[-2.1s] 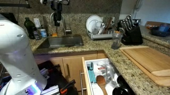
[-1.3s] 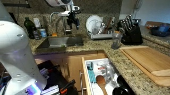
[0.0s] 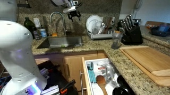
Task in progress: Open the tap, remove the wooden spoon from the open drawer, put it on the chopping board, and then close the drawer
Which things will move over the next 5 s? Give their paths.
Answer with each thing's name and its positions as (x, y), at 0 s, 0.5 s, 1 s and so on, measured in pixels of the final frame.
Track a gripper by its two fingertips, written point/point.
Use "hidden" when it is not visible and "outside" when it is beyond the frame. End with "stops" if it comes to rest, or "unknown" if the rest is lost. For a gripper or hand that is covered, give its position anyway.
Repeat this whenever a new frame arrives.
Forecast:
gripper: (79, 20)/(73, 22) (78, 24)/(72, 25) (77, 24)/(71, 25) (73, 24)/(67, 25) (72, 26)/(67, 26) (73, 28)/(67, 27) (75, 29)/(70, 29) (74, 26)/(69, 27) stops

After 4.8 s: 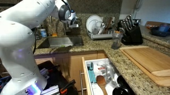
gripper: (75, 28)/(70, 28) (75, 25)/(70, 25) (74, 27)/(69, 26) (74, 27)/(69, 27) (76, 30)/(71, 30) (76, 29)/(71, 28) (69, 22)/(63, 19) (60, 25)/(54, 22) (58, 29)/(53, 25) (58, 29)/(53, 25) (63, 33)/(59, 29)

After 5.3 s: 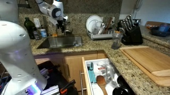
gripper: (63, 32)/(58, 29) (55, 31)/(54, 28) (58, 33)/(57, 29) (62, 39)/(64, 35) (64, 39)/(68, 35) (61, 36)/(69, 33) (61, 35)/(70, 32) (64, 32)/(77, 30) (63, 32)/(76, 30) (55, 40)/(72, 43) (55, 40)/(72, 42)

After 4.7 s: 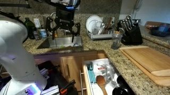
gripper: (55, 39)/(72, 42) (61, 46)/(78, 49) (74, 55)/(87, 59) (75, 57)/(87, 62) (77, 67)/(89, 76) (78, 74)/(88, 89) (77, 75)/(86, 92) (87, 82)/outside (85, 82)/outside (97, 82)/(115, 87) (95, 83)/(112, 88)

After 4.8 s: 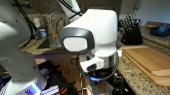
gripper: (97, 85)/(114, 91) (95, 76)/(110, 77) (92, 79)/(107, 80) (85, 93)/(100, 94) outside outside (95, 89)/(113, 90) (98, 91)/(115, 91) (96, 90)/(113, 90) (94, 89)/(110, 91) (95, 91)/(111, 93)

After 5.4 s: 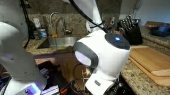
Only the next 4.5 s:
gripper: (91, 94)/(106, 94) outside outside outside outside/(125, 93) (112, 86)/(129, 83) (99, 82)/(113, 80) (102, 90)/(117, 87) (103, 92)/(117, 88) outside

